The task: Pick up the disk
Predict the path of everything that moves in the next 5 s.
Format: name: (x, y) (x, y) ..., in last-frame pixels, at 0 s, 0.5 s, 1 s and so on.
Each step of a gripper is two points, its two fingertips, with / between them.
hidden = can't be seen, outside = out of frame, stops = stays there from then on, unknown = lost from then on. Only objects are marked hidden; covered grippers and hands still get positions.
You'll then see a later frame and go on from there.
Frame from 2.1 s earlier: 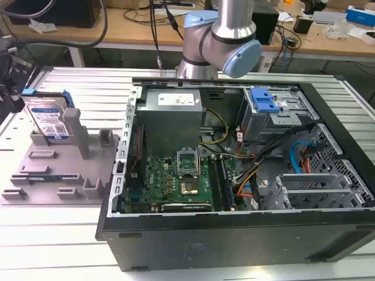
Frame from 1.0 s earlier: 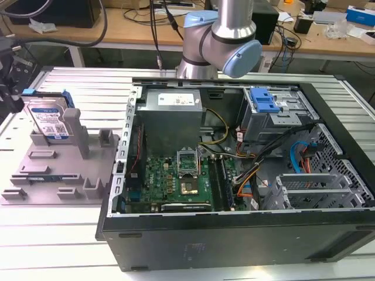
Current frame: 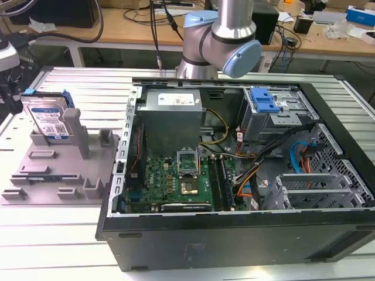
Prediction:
black robot gripper: (18, 112)/(0, 112) (24, 111)/(4, 113) (29, 108)/(5, 114) (30, 107)/(4, 115) (30, 106)/(4, 117) (30, 105)/(4, 118) (29, 105)/(4, 119) (27, 104)/(5, 120) (25, 104)/(6, 121) (23, 104)/(7, 122) (21, 104)/(8, 122)

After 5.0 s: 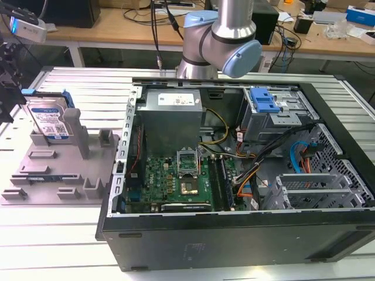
black robot gripper: (21, 104)/(8, 122) (25, 97)/(13, 115) (30, 90)/(18, 106) (36, 82)/(25, 97) (36, 82)/(24, 97) (34, 81)/(22, 95) (32, 81)/(21, 95) (32, 83)/(21, 96) (32, 84)/(21, 97) (33, 86)/(22, 99) (34, 87)/(23, 101)

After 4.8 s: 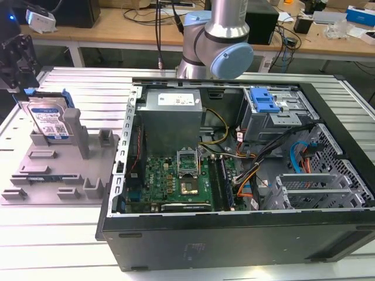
black robot gripper: (33, 87)/(23, 101) (34, 88)/(24, 102) (35, 90)/(25, 104) (35, 93)/(26, 106) (35, 95)/(26, 107) (34, 97)/(28, 107) (34, 99)/(29, 107) stops

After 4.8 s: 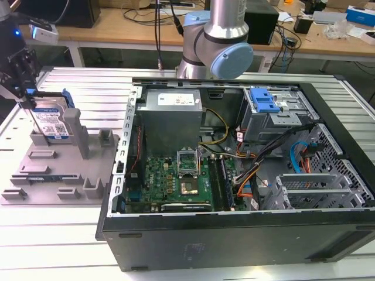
hard disk in blue caddy: (49, 116) (49, 116) (49, 116) (49, 116) (49, 116) (49, 116) (48, 114) (46, 111) (44, 105) (39, 95) (34, 81)
black robot gripper: (35, 101)/(30, 108) (35, 101)/(30, 109) (35, 101)/(30, 109) (35, 101)/(30, 109) (35, 101)/(30, 109) (35, 101)/(30, 109) (34, 100)/(29, 107) (32, 95)/(27, 103) (29, 89)/(24, 97) (23, 77)/(18, 85) (15, 61)/(9, 68)

